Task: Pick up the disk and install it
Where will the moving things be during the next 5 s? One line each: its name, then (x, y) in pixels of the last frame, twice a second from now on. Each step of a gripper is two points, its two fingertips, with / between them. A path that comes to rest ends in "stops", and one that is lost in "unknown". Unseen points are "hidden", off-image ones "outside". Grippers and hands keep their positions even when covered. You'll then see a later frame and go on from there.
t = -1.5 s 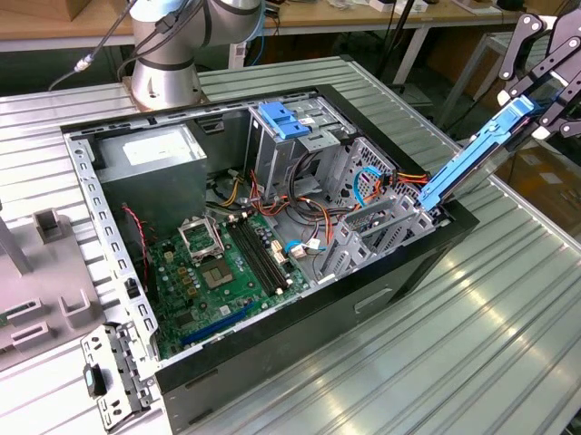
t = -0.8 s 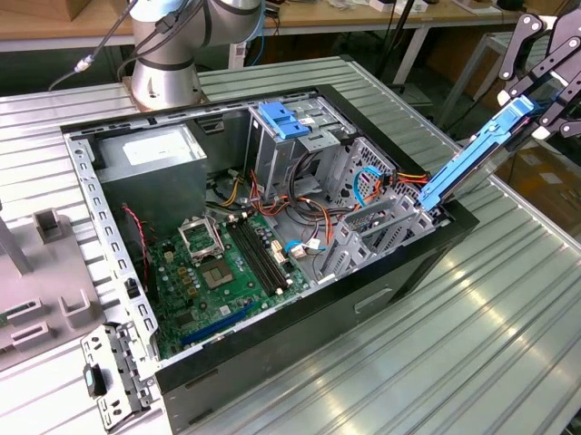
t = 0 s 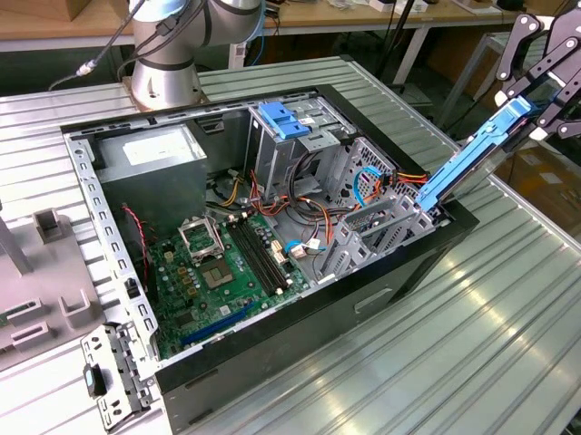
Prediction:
hard disk in blue caddy: (489, 149) (474, 154) (458, 160) (447, 163) (437, 162) (428, 159) (421, 158) (419, 157) stops
gripper: (494, 120)/(512, 138) (484, 124)/(502, 142) (467, 130)/(486, 150) (453, 137)/(472, 156) (443, 137)/(461, 156) (430, 132)/(448, 151) (424, 133)/(442, 150) (420, 131)/(437, 149) (419, 130)/(435, 148) (422, 129)/(438, 147) (425, 129)/(442, 146)

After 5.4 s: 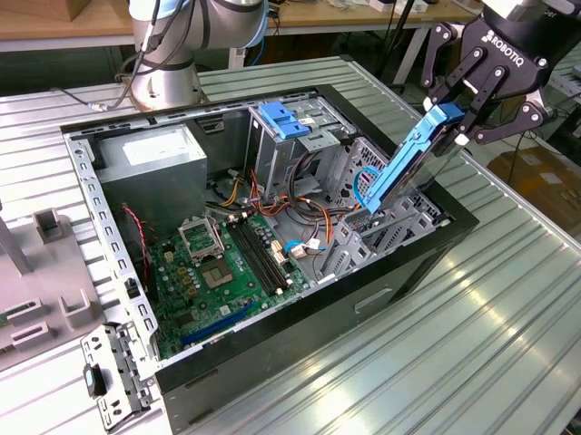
hard disk in blue caddy: (422, 153) (422, 155) (421, 158) (418, 162) (414, 166) (405, 171) (402, 173) (401, 174) stops
gripper: (427, 128)/(444, 146) (427, 128)/(444, 146) (426, 133)/(443, 151) (423, 137)/(439, 155) (420, 141)/(436, 159) (415, 147)/(432, 165) (407, 151)/(422, 169) (406, 153)/(422, 171) (406, 157)/(422, 174) stops

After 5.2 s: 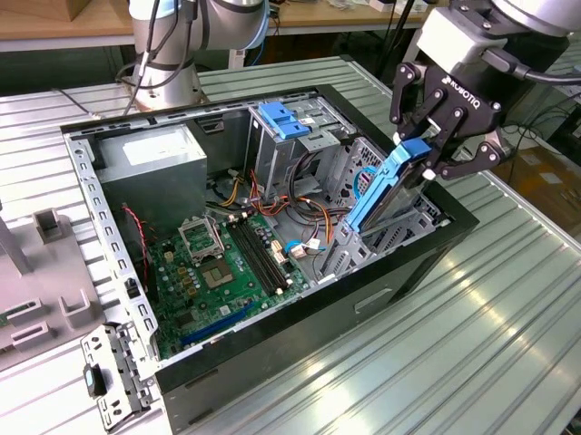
hard disk in blue caddy: (399, 179) (399, 181) (398, 182) (398, 184) (398, 185) (397, 186) (397, 187) (396, 188) (396, 188) (390, 197) (384, 205)
gripper: (403, 161)/(419, 178) (401, 164)/(416, 182) (399, 167)/(415, 184) (398, 169)/(414, 186) (397, 172)/(412, 189) (396, 174)/(411, 191) (395, 176)/(410, 193) (394, 178)/(409, 195) (394, 179)/(408, 195) (393, 179)/(408, 196) (390, 174)/(413, 199)

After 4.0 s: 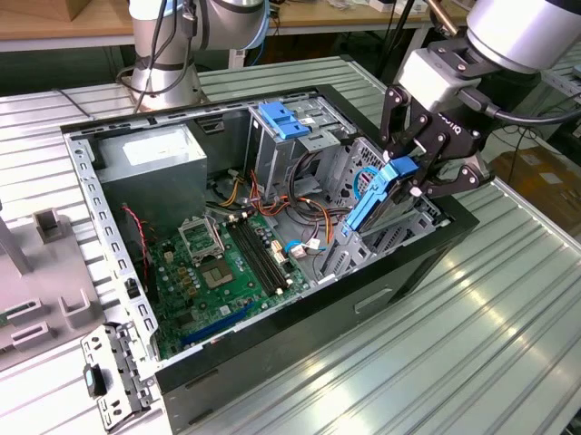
hard disk in blue caddy: (396, 188) (390, 197) (384, 205) (378, 214) (373, 222) (366, 233) stops
gripper: (394, 179)/(408, 195) (393, 179)/(408, 196) (390, 174)/(413, 199) (390, 174)/(412, 200) (391, 173)/(413, 199) (392, 170)/(415, 195) (396, 175)/(410, 191) (403, 183)/(403, 183) stops

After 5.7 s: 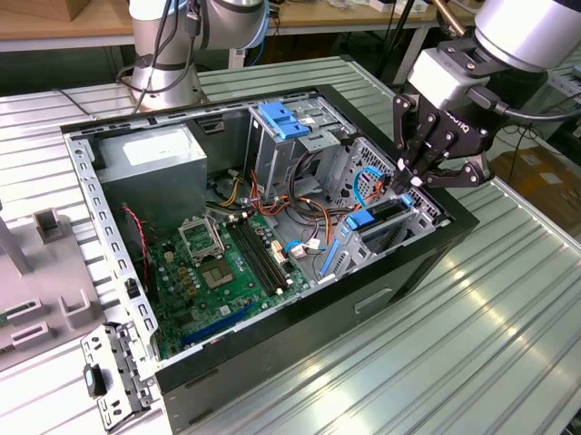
gripper: (407, 184)/(407, 185) (410, 185)/(410, 185) (414, 185)/(414, 185) (416, 185)/(417, 185) (418, 185)/(419, 185) (419, 186)/(420, 186) (424, 184)/(425, 185) stops

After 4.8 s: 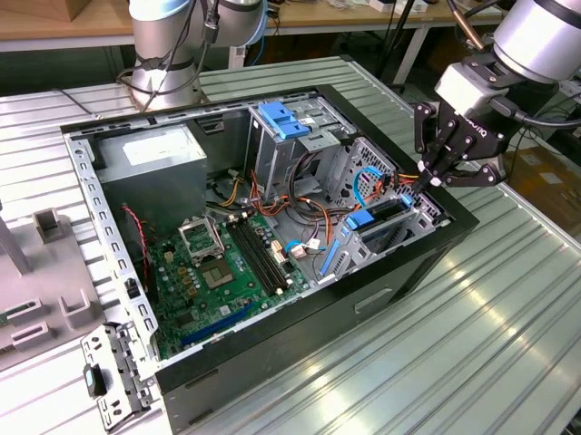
gripper: (427, 183)/(427, 183) (423, 179)/(431, 188) (420, 176)/(434, 191) (423, 175)/(436, 189) (427, 173)/(441, 187) (430, 172)/(443, 186) (433, 171)/(447, 185) (435, 170)/(449, 184) (437, 169)/(451, 183) stops

